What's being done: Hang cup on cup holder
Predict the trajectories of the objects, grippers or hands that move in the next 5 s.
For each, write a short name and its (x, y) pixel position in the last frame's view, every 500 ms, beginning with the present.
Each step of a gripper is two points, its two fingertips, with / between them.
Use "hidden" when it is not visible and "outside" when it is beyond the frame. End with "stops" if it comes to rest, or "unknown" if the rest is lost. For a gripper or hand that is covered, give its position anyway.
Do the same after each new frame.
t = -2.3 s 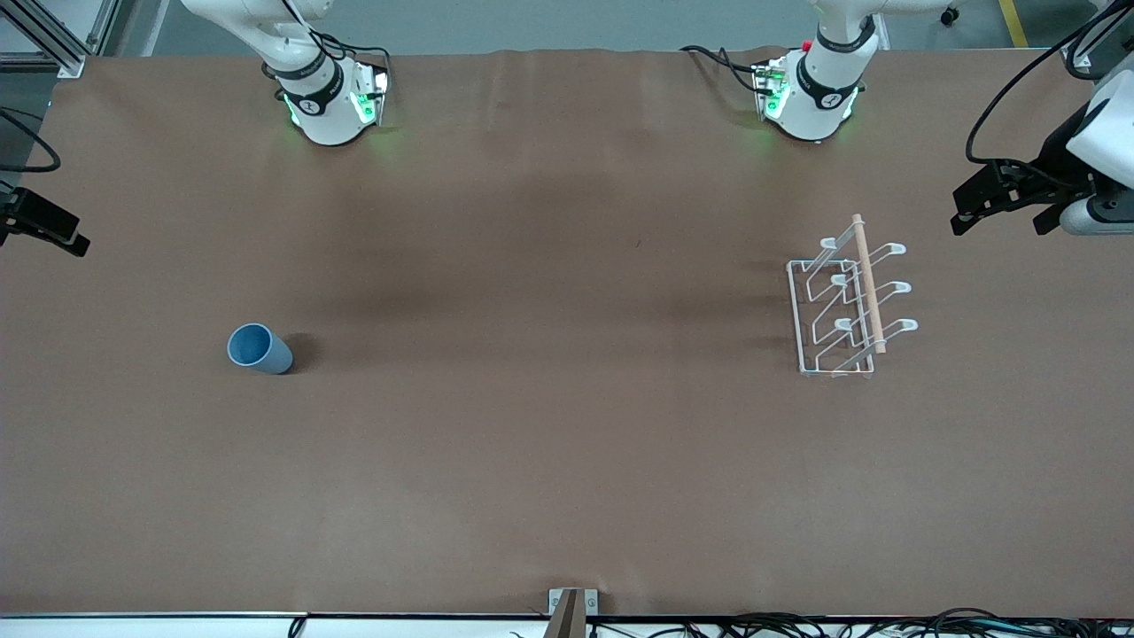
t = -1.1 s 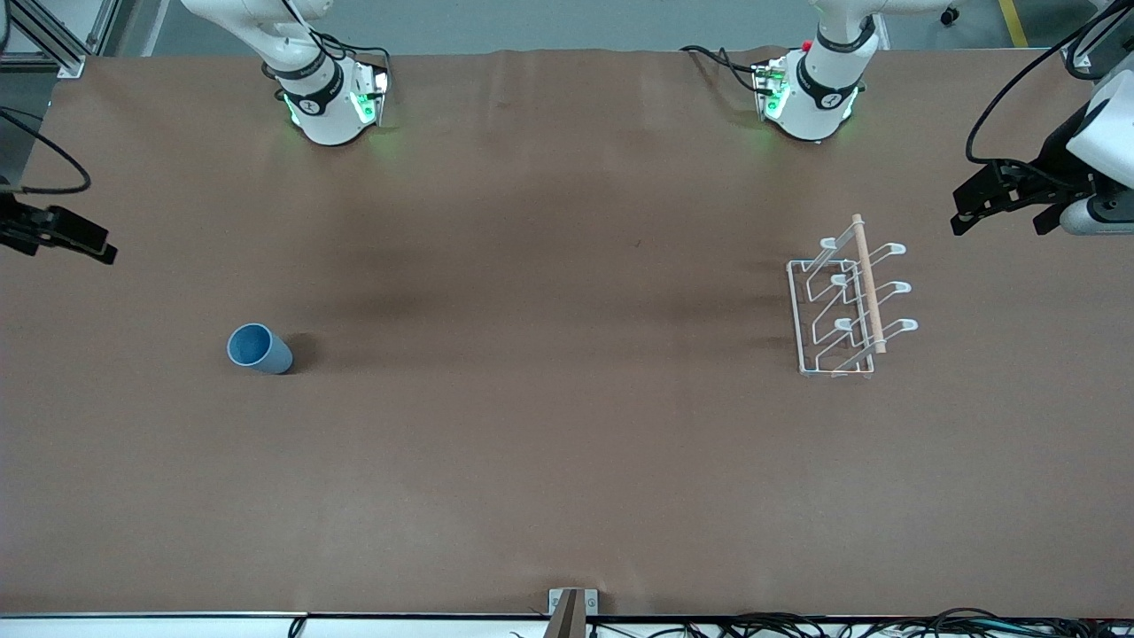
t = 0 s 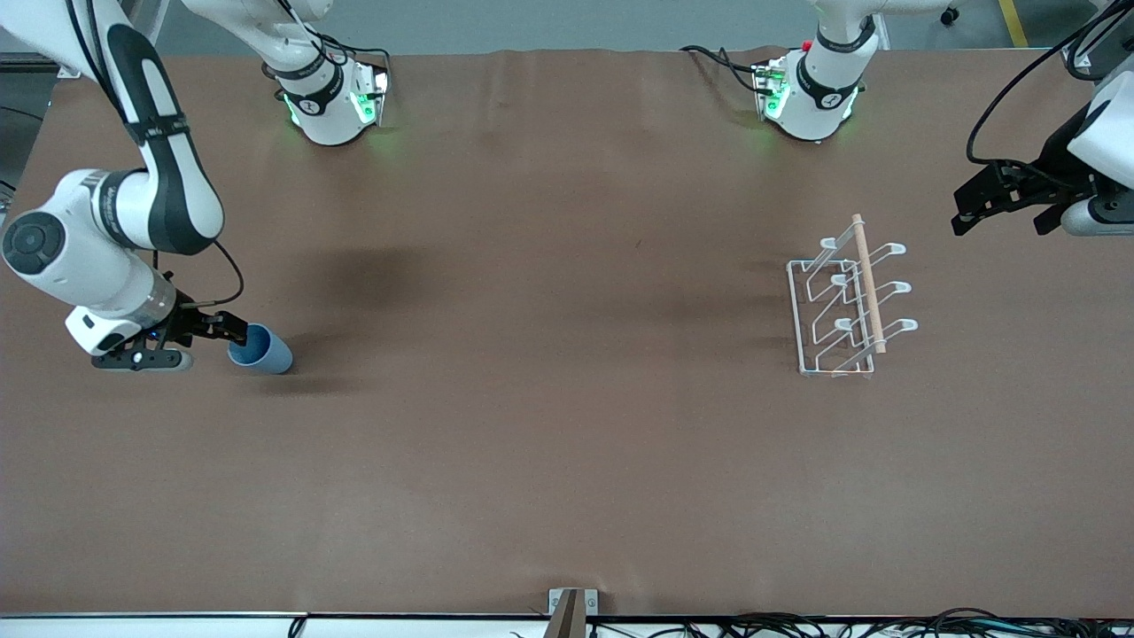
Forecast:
blue cup: (260, 349) (260, 349) (260, 349) (257, 350) (253, 351) (315, 333) (382, 314) (486, 285) (539, 273) (565, 263) (574, 257)
robot's left gripper: (958, 230)/(1034, 229) (959, 230)/(1035, 229) (959, 230)/(1035, 229) (959, 230)/(1035, 229) (959, 230)/(1035, 229) (959, 230)/(1035, 229) (955, 227)/(1033, 232) (945, 221)/(1024, 250) (844, 222)/(901, 273) (732, 231)/(762, 293) (622, 229)/(635, 290)
robot's right gripper: (188, 340)/(239, 340) (203, 348)/(250, 347) (222, 349)/(250, 348) (230, 352)/(237, 352) (221, 349)/(224, 349) (231, 338)/(234, 338) (357, 316)/(358, 315) (463, 289)/(464, 289) (519, 279)/(519, 278) (545, 268)/(545, 267) (554, 261)/(554, 261)

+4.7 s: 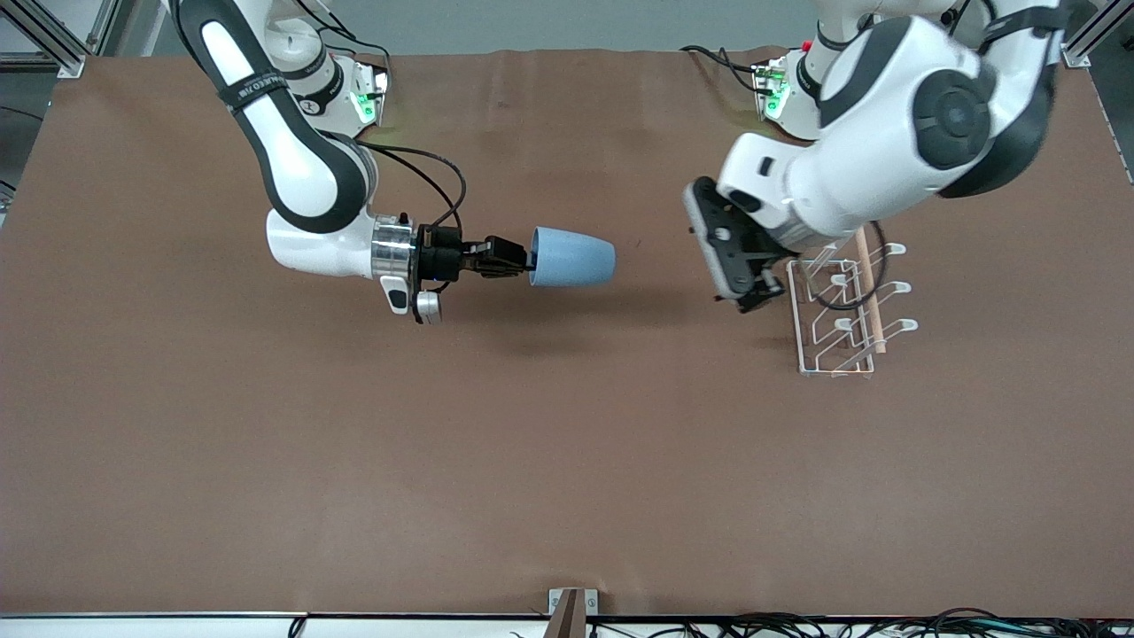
blue cup: (572, 259) (575, 257) (578, 255) (578, 255) (579, 255) (591, 255) (635, 267) (706, 279) (784, 292) (856, 303) (856, 309)
robot's left gripper: (693, 233)/(717, 295) (605, 221)/(613, 282) (594, 221)/(597, 280) (562, 231)/(565, 289) (567, 239)/(570, 286) (577, 237)/(581, 284) (616, 249)/(623, 296) (719, 257)/(723, 303) (796, 265)/(797, 311) (855, 288)/(855, 334) (853, 303)/(854, 346)
robot's right gripper: (550, 264)/(551, 263) (554, 261)/(554, 261) (553, 261)/(554, 260) (553, 261)/(554, 260) (555, 263)/(555, 262) (559, 260)/(560, 258) (546, 268)/(554, 255) (486, 308)/(501, 292) (324, 351)/(363, 336) (171, 349)/(232, 346) (37, 279)/(109, 292)

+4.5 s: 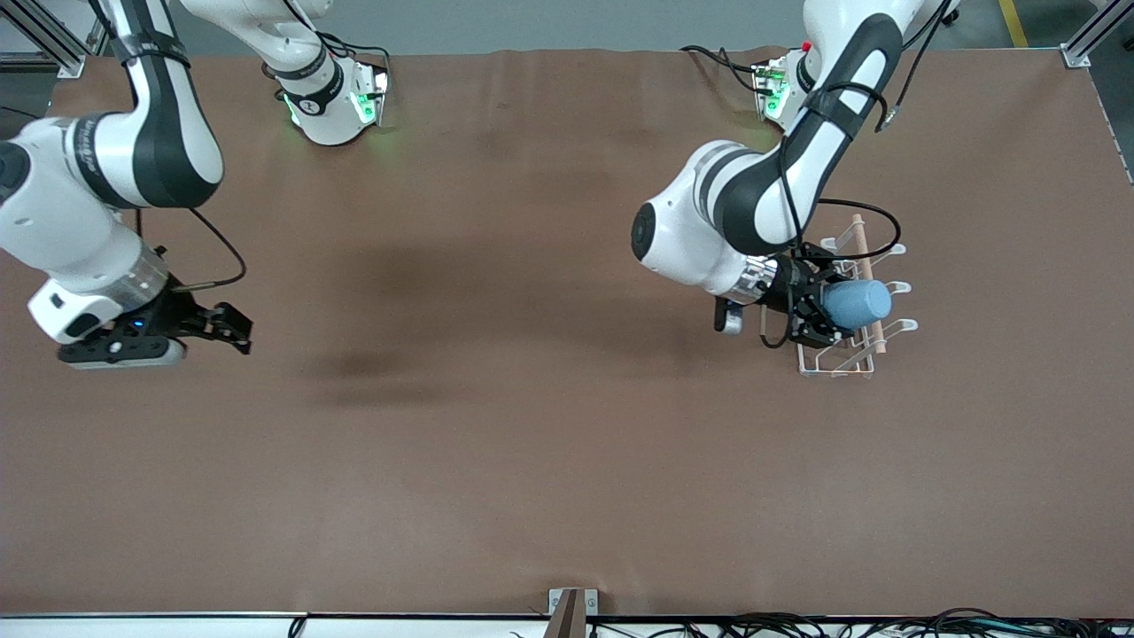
blue cup: (856, 303) (856, 308) (856, 313) (854, 318) (848, 319) (842, 321) (833, 325) (829, 329) stops
robot's left gripper: (851, 287)/(851, 333) (854, 302)/(855, 345) (860, 303)/(862, 346) (859, 301)/(861, 343) (853, 304)/(856, 345) (848, 305)/(851, 345) (846, 297)/(855, 337) (845, 296)/(861, 339) (843, 291)/(874, 330) (837, 300)/(905, 311) (876, 288)/(950, 284)
robot's right gripper: (181, 351)/(240, 347) (45, 284)/(116, 296) (12, 225)/(87, 238) stops

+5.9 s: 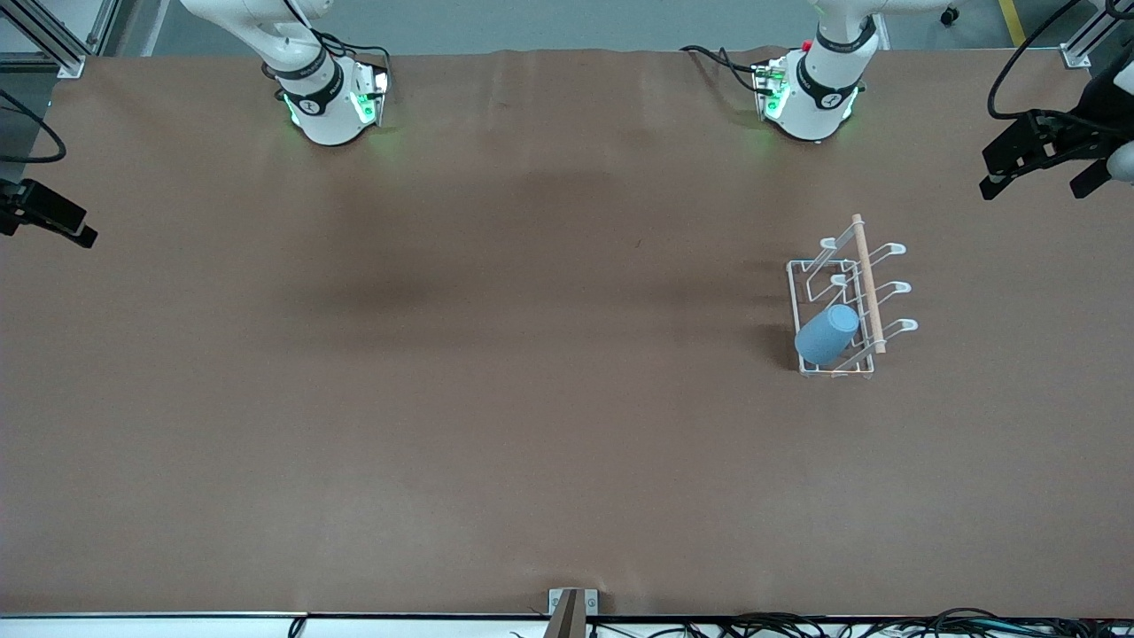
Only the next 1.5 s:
robot's left gripper: (986, 195)/(1069, 193) (984, 209)/(1067, 209) (965, 216)/(1044, 217) (967, 216)/(1045, 218)

